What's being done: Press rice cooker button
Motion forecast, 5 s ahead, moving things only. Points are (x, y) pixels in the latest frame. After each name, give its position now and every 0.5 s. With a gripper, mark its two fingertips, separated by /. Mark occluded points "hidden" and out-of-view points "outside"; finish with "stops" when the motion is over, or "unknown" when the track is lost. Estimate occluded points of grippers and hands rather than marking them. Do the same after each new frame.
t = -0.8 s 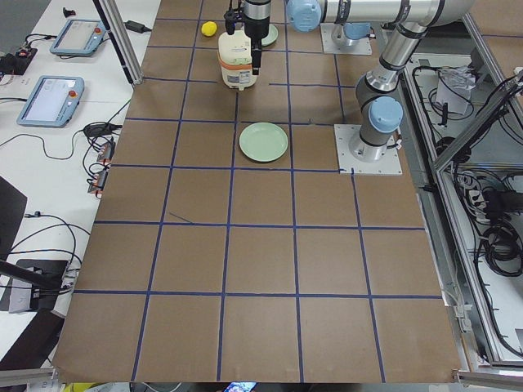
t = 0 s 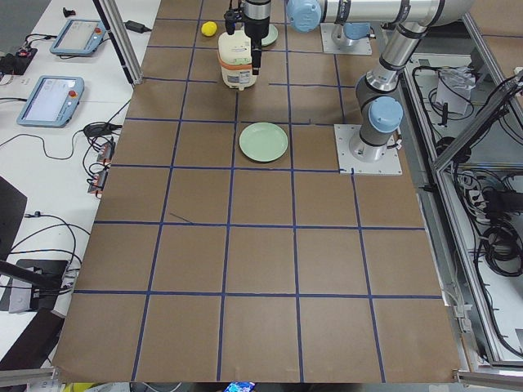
left black gripper: (238, 12)/(241, 12) (238, 13)/(241, 13) (238, 14)/(241, 14) (238, 16)/(241, 16) (237, 23)/(240, 23) (237, 27)/(240, 27) (237, 28)/(240, 28) (237, 30)/(240, 30) (237, 33)/(240, 33) stops

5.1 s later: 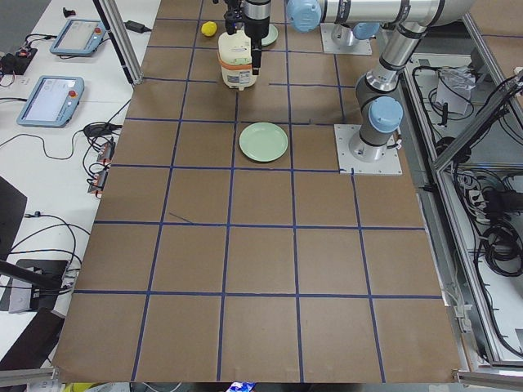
left black gripper: (237, 36)/(240, 36) (237, 33)/(240, 33) (237, 30)/(240, 30) (237, 26)/(240, 26) (237, 21)/(241, 21) (238, 16)/(241, 16) stops

